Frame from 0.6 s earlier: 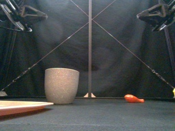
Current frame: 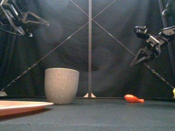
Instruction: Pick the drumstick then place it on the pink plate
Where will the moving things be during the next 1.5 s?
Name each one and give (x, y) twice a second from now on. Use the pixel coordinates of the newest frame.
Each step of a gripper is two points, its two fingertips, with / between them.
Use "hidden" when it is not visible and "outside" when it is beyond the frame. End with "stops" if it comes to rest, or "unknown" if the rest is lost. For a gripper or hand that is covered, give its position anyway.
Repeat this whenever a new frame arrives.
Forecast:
left gripper: (48, 25)/(49, 24) (49, 22)/(49, 22) (48, 20)/(49, 20) (48, 22)/(48, 22)
right gripper: (132, 66)/(131, 65) (141, 80)/(139, 77) (144, 92)/(142, 90) (141, 99)/(138, 97)

